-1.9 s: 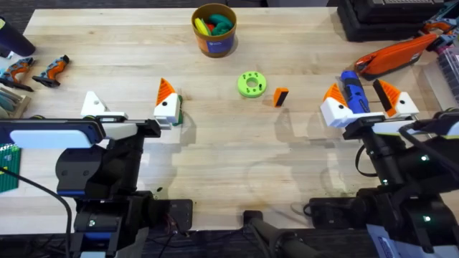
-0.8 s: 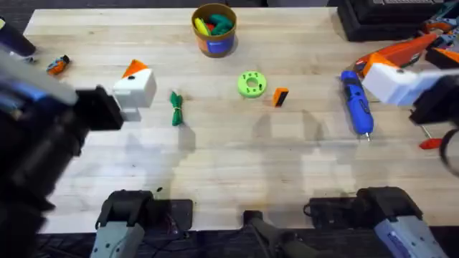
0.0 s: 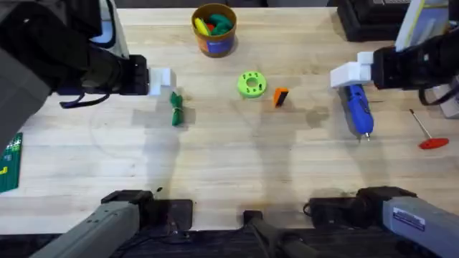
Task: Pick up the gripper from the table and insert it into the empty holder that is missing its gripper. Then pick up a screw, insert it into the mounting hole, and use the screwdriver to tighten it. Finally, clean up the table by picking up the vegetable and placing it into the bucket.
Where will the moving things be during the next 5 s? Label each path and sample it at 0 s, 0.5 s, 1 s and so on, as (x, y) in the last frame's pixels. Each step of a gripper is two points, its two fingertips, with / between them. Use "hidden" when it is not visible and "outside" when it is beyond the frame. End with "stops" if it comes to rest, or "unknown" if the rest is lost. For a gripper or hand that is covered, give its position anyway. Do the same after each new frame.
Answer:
robot's left gripper: (125, 84)/(164, 82) (150, 98)/(185, 97) (162, 107)/(193, 104) (177, 105)/(177, 105) (176, 104)/(176, 104) (161, 59)/(161, 59) (151, 47)/(151, 47) (135, 50)/(167, 44) (129, 50)/(172, 42) (126, 50)/(170, 43) (127, 61)/(170, 54)

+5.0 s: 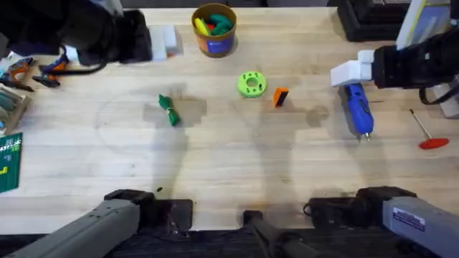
robot's left gripper: (127, 61)/(170, 54) (124, 59)/(168, 52) (112, 51)/(157, 41) (115, 56)/(156, 46) (113, 66)/(153, 56) (115, 67)/(154, 60) (128, 76)/(166, 73) (149, 87)/(182, 86) (183, 90)/(214, 109) (202, 100)/(228, 130) (206, 103)/(230, 135)

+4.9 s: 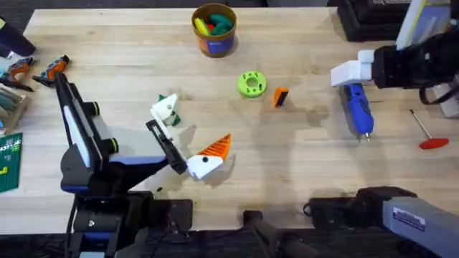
robot's right gripper: (337, 83)/(376, 81) (337, 83)/(376, 81) (337, 83)/(376, 81) (337, 83)/(376, 81) (337, 83)/(376, 81) (337, 83)/(376, 81) (337, 83)/(376, 81) (337, 77)/(376, 76) (314, 78)/(352, 77) (282, 81)/(319, 78) (270, 93)/(303, 90)

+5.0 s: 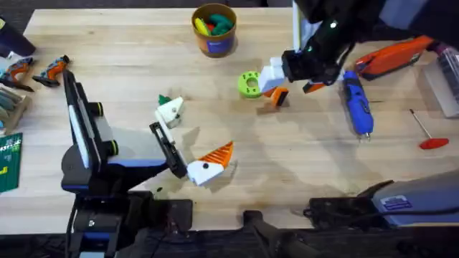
orange gripper finger with black pad: (280, 97) (280, 97) (280, 97) (279, 97) (278, 97) (278, 88) (281, 64) (270, 43) (231, 43) (224, 59) (217, 83)
robot's right gripper: (270, 93)/(303, 90) (269, 91)/(302, 88) (266, 96)/(298, 94) (271, 95)/(290, 94) (280, 94)/(280, 94) (285, 84)/(285, 84) (303, 58)/(303, 58) (278, 43)/(278, 43) (240, 40)/(240, 40) (235, 60)/(235, 60) (237, 89)/(237, 89)

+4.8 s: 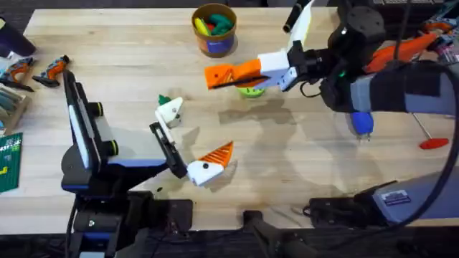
orange gripper finger with black pad: (222, 76) (210, 95) (199, 111) (196, 116) (195, 113) (192, 113) (189, 113) (187, 112) stops
robot's right gripper: (236, 77)/(236, 77) (230, 102)/(230, 102) (213, 106)/(213, 106) (210, 113)/(210, 113) (209, 109)/(209, 109) (208, 109)/(208, 109) (201, 107)/(201, 107) (196, 107)/(196, 107) (191, 107)/(191, 107) (191, 106)/(191, 107) (193, 89)/(197, 104)

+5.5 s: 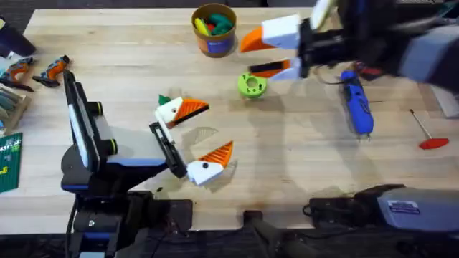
robot's right gripper: (245, 49)/(252, 68) (271, 45)/(299, 43) (260, 74)/(288, 60) (256, 88)/(273, 79) (255, 87)/(271, 78) (255, 87)/(266, 80) (257, 88)/(264, 83) (262, 85)/(262, 85) (265, 68)/(265, 68) (256, 23)/(256, 23) (210, 51)/(210, 51)

